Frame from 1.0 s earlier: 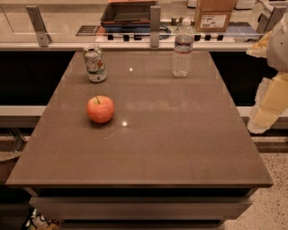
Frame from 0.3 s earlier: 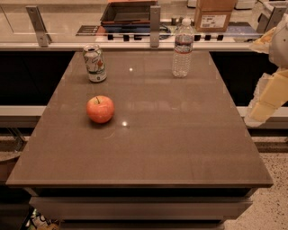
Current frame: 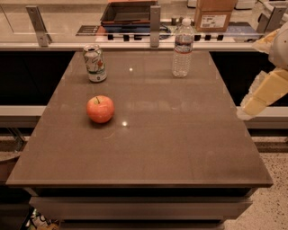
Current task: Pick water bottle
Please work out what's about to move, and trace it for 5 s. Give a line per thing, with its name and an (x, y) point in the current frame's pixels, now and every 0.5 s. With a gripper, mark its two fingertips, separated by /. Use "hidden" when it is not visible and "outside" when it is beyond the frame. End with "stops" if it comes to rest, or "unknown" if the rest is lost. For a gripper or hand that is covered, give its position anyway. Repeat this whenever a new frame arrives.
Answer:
robot gripper: (242, 115)/(253, 45) (229, 99)/(255, 39) (219, 82)/(253, 31) (210, 76)/(242, 30) (202, 71)/(232, 30) (195, 66)/(223, 29) (191, 65)/(220, 30) (186, 60)/(214, 30) (179, 56)/(207, 29) (173, 55)/(197, 31) (170, 54)/(191, 35)

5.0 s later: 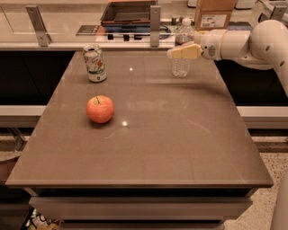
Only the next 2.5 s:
clear plastic water bottle: (183, 49) (180, 49) (178, 49) (177, 47) (177, 39) (177, 31)
robot gripper: (170, 54)/(191, 35) (170, 50)/(176, 39) (169, 49)/(173, 40) (169, 46)/(172, 37) (169, 38)/(172, 29) (168, 30)/(172, 22)

